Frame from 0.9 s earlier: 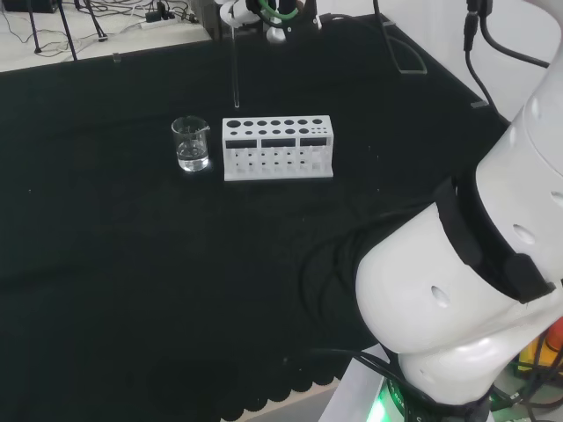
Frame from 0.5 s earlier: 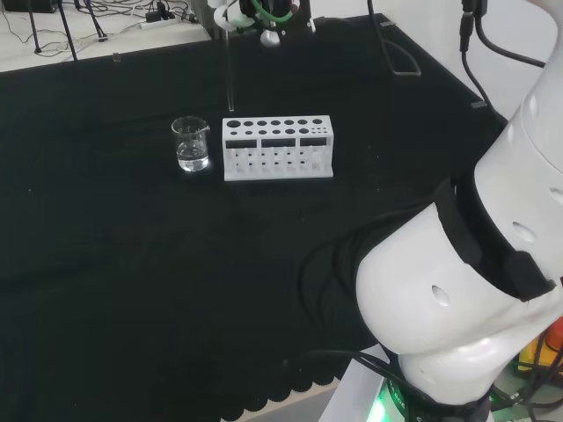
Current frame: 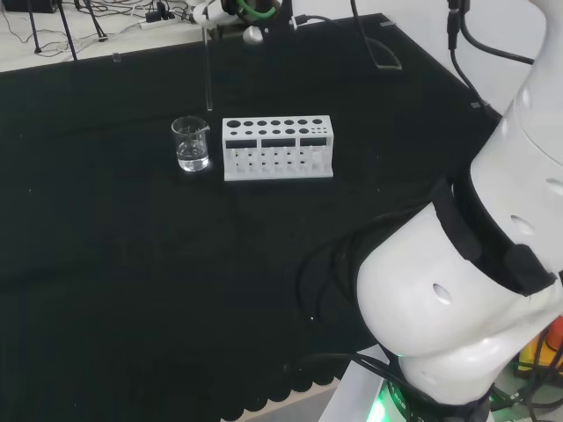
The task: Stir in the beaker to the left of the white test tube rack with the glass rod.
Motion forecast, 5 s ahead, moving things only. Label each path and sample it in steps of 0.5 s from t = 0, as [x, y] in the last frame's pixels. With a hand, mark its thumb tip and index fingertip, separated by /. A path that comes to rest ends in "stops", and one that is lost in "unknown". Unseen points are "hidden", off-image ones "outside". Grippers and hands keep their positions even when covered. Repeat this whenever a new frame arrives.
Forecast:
glass rod: [207, 59] [183, 61] [182, 71] [182, 82] [181, 96] [180, 104] [188, 103] [191, 106] [180, 111] [186, 105] [194, 107]
five-fingered robot hand: [203, 20]/[201, 10] [179, 20]/[176, 10] [179, 30]/[176, 20] [179, 42]/[176, 31] [178, 58]/[175, 46] [176, 66]/[174, 54] [185, 65]/[182, 54] [189, 68]/[186, 56] [177, 74]/[174, 63] [183, 67]/[180, 56] [190, 69]/[188, 57]

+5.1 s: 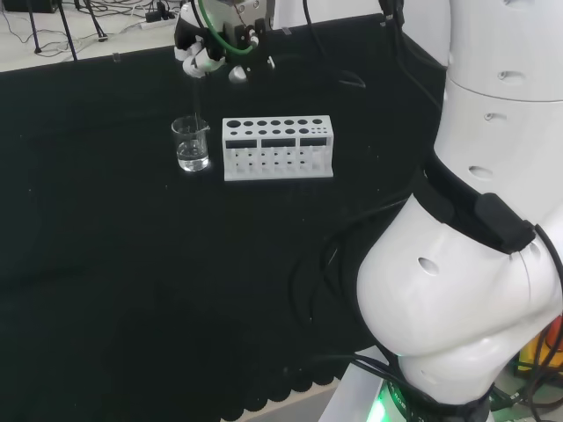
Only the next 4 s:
glass rod: [195, 107] [175, 108] [180, 103] [188, 105] [180, 107] [182, 106] [190, 106] [183, 107] [184, 105]
five-fingered robot hand: [192, 69]/[189, 58] [171, 71]/[168, 60] [175, 65]/[173, 53] [185, 67]/[182, 56] [176, 69]/[174, 58] [178, 68]/[175, 56] [187, 68]/[184, 57] [180, 69]/[177, 58] [180, 68]/[178, 56]

